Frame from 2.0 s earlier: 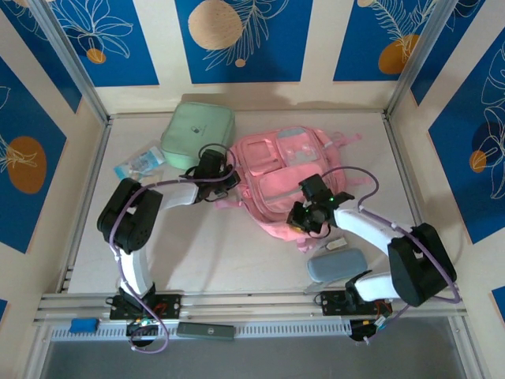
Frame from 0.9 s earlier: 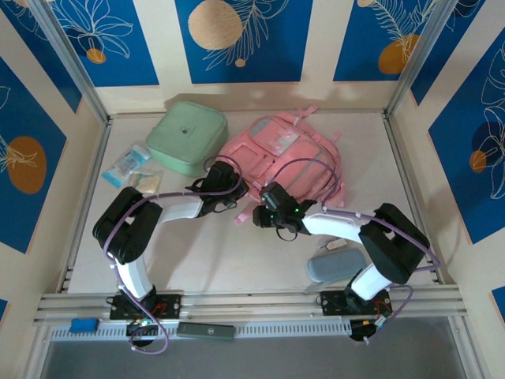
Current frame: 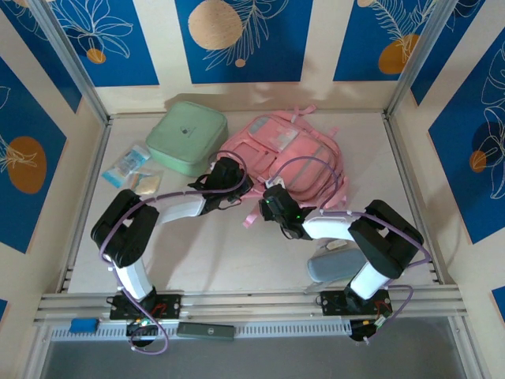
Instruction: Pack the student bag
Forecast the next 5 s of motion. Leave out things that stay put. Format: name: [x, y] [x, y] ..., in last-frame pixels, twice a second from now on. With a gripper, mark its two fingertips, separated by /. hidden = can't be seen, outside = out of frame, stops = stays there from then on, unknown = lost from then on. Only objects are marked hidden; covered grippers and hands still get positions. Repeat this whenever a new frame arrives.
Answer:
robot's left gripper: [251, 184]/[252, 183] [250, 182]/[251, 182] [248, 178]/[248, 178] [255, 182]/[255, 182] [254, 181]/[254, 181] [252, 180]/[253, 180] [250, 178]/[251, 178] [249, 176]/[249, 176] [248, 177]/[249, 177] [252, 163]/[253, 163] [247, 183]/[259, 175]
robot's right gripper: [266, 201]/[273, 199] [275, 202]/[275, 202] [286, 212]/[286, 212] [267, 199]/[275, 198] [267, 197]/[275, 196] [270, 195]/[272, 194] [282, 200]/[282, 200] [297, 204]/[297, 204] [292, 205]/[295, 205] [290, 202]/[290, 202] [286, 199]/[286, 199]

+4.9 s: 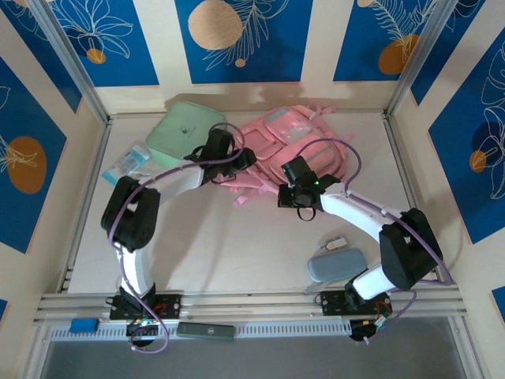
pink backpack: [287, 152] [288, 152] [284, 153] [279, 154] [280, 157] [280, 158] [277, 161] [275, 162] stops
robot's left gripper: [244, 166]/[254, 160] [268, 193]/[277, 183] [269, 186]/[270, 186] [248, 169]/[248, 169] [233, 177]/[243, 171] [262, 197]/[267, 193] [235, 184]/[235, 184] [216, 174]/[223, 170] [239, 201]/[252, 190] [253, 205]/[260, 195] [254, 200]/[254, 200]
robot's right gripper: [287, 198]/[287, 198] [286, 199]/[286, 199] [289, 201]/[289, 201] [299, 202]/[299, 202] [277, 203]/[277, 203] [276, 204]/[276, 204] [290, 202]/[290, 202] [274, 206]/[274, 206] [273, 209]/[273, 209] stops

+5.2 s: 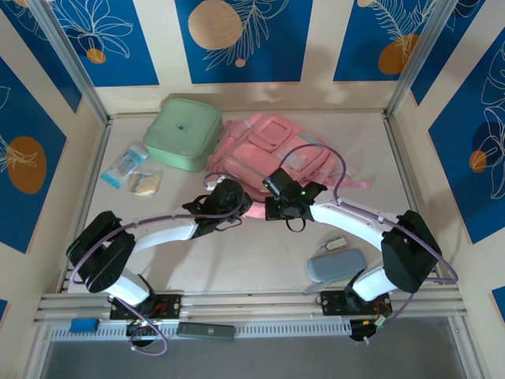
pink backpack: [271, 163] [265, 165] [262, 167] [261, 171] [261, 171] [261, 172] [260, 173] [260, 172] [268, 168] [276, 165] [277, 167]
robot's left gripper: [248, 199]/[248, 199] [222, 196]/[223, 196] [219, 199]/[219, 199] [220, 199]/[228, 195] [249, 208]/[253, 207] [246, 219]/[249, 218] [245, 218]/[249, 217] [244, 217]/[248, 216] [249, 210]/[254, 210] [239, 185]/[248, 185] [282, 193]/[294, 195]
robot's right gripper: [276, 210]/[276, 210] [289, 206]/[289, 206] [291, 210]/[291, 210] [292, 196]/[301, 199] [295, 180]/[304, 188] [291, 181]/[304, 194] [291, 187]/[309, 203] [296, 187]/[301, 191] [302, 179]/[303, 179] stops

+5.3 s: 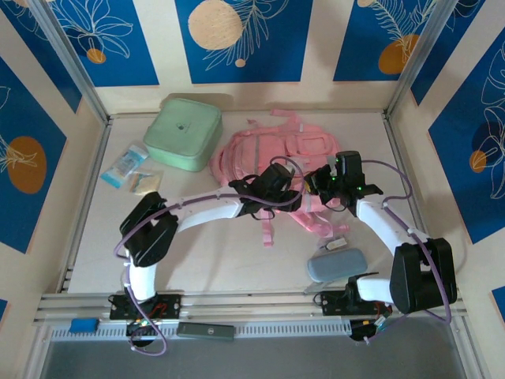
robot's left gripper: [283, 197]/[297, 200] [284, 188]/[294, 190] [286, 189]/[287, 189] [266, 188]/[266, 188] [276, 193]/[281, 194] [290, 187]/[303, 187] [292, 185]/[301, 185] [293, 183]/[294, 183] [288, 185]/[289, 185] [276, 191]/[277, 191] [277, 191]/[282, 191]
robot's right gripper: [304, 180]/[304, 180] [303, 179]/[303, 179] [305, 179]/[305, 179] [315, 176]/[315, 176] [315, 171]/[315, 171] [313, 173]/[313, 173] [312, 171]/[312, 171] [312, 171]/[312, 171] [311, 172]/[311, 172] stops

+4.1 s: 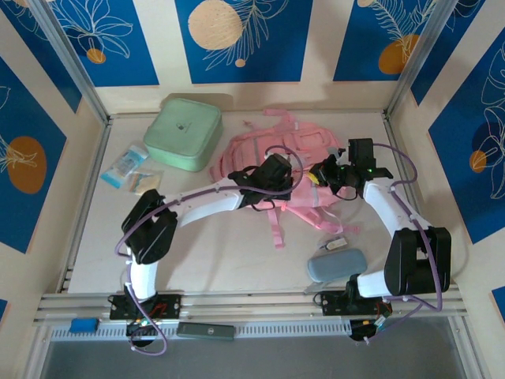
robot's left gripper: [285, 187]/[286, 187] [277, 191]/[277, 191] [278, 190]/[282, 191] [273, 187]/[274, 187] [272, 194]/[273, 194] [275, 193]/[275, 193] [270, 196]/[270, 196] [266, 202]/[267, 202] [266, 203]/[266, 203] [253, 204]/[254, 204] [266, 188]/[271, 191]
robot's right gripper: [310, 173]/[310, 173] [308, 174]/[308, 174] [308, 173]/[308, 173] [315, 171]/[315, 171] [317, 154]/[323, 163] [285, 177]/[293, 188] [287, 182]/[287, 182] [299, 182]/[299, 182] [299, 181]/[299, 181] [319, 161]/[319, 162] [316, 163]/[316, 163]

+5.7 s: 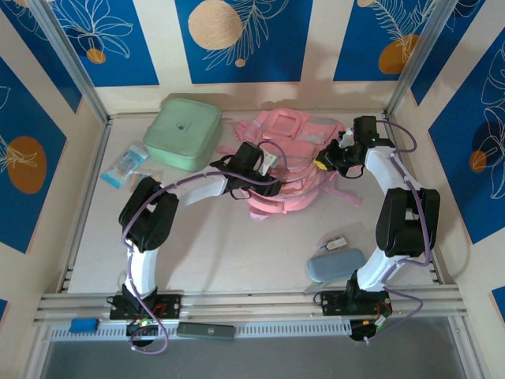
robot's left gripper: [269, 183]/[278, 188] [275, 186]/[275, 187] [272, 184]/[273, 184] [271, 185]/[272, 185] [268, 187]/[269, 187] [264, 190]/[264, 191] [242, 186]/[242, 187] [240, 181]/[240, 181] [239, 182]/[245, 183] [229, 189]/[241, 191] [249, 212]/[262, 216]
robot's right gripper: [315, 162]/[315, 162] [316, 162]/[316, 162] [301, 174]/[308, 185] [281, 178]/[286, 186] [282, 179]/[283, 181] [287, 182]/[287, 182] [310, 175]/[310, 175] [310, 173]/[310, 174] [310, 169]/[312, 172] [313, 167]/[327, 178] [306, 212]/[333, 223]

